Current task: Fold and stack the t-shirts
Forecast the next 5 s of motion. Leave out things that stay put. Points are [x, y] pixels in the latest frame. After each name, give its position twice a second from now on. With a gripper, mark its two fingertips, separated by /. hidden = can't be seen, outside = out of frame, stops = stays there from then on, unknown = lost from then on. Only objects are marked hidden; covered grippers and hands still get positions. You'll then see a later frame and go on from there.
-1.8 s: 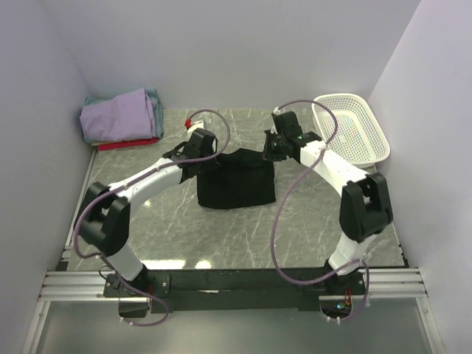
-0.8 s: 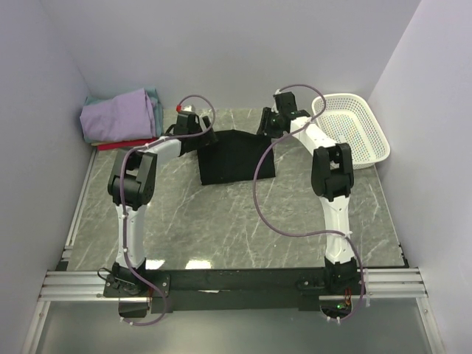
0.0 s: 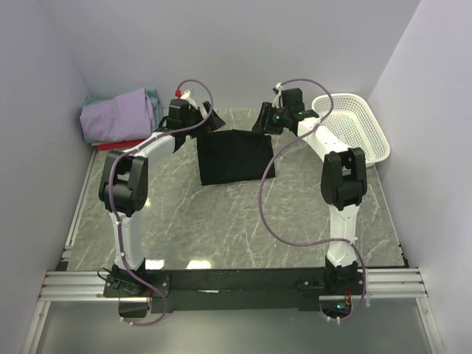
black t-shirt: [236, 157] [236, 157] [236, 157] [236, 157] [236, 157] [235, 158] [233, 160] [232, 162] [236, 173] [240, 181] [240, 181]
robot's left gripper: [208, 130]/[225, 122] [216, 143]/[230, 135] [219, 137]/[233, 130] [214, 137]/[229, 130] [205, 131]/[222, 125] [201, 145]/[219, 139] [202, 145]/[219, 138] [203, 147]/[220, 141] [200, 160]/[218, 154] [207, 158]/[225, 153] [221, 150]/[237, 147]
robot's right gripper: [252, 129]/[262, 131] [244, 134]/[254, 136] [247, 128]/[258, 131] [267, 127]/[279, 130] [263, 133]/[277, 136] [257, 140]/[271, 144] [247, 143]/[260, 146] [253, 157]/[253, 157] [262, 179]/[264, 179] [274, 164]/[284, 165] [267, 179]/[277, 180]

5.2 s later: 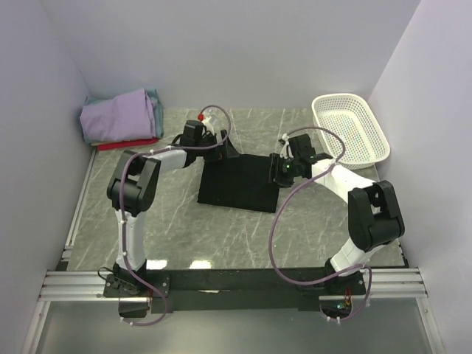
black t-shirt: [240, 181] [240, 181] [240, 181] [240, 181] [240, 181] [240, 181] [240, 181] [240, 181] [240, 181] [240, 181] [252, 184]
robot's left gripper: [224, 158]/[239, 154] [225, 153]/[240, 149] [218, 146]/[234, 142] [209, 148]/[225, 147] [209, 194]/[226, 190] [200, 182]/[220, 177] [186, 171]/[208, 165] [166, 161]/[189, 153] [173, 179]/[194, 172] [188, 180]/[207, 174] [220, 181]/[234, 178]
robot's right gripper: [260, 184]/[269, 186] [257, 195]/[267, 198] [269, 194]/[280, 196] [271, 178]/[283, 180] [271, 178]/[283, 180] [274, 176]/[286, 178] [277, 175]/[289, 176] [284, 161]/[298, 162] [280, 166]/[293, 166] stops

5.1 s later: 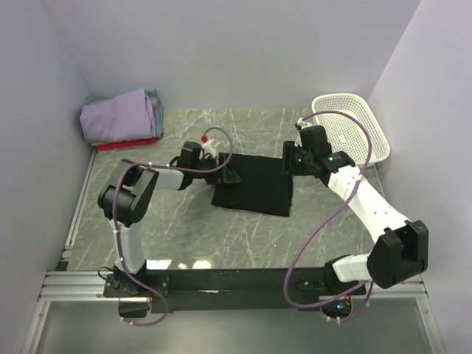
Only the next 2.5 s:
black t-shirt: [254, 184] [263, 173] [162, 83] [137, 96] [132, 105] [130, 109]
robot's left gripper: [229, 182]/[241, 181] [241, 159]/[241, 159] [155, 70]/[155, 70] [105, 110]/[107, 109] [84, 101]/[107, 91] [171, 116]/[195, 117]
robot's right gripper: [279, 169]/[292, 169] [280, 172]/[293, 172] [277, 174]/[290, 174] [275, 178]/[287, 178] stops

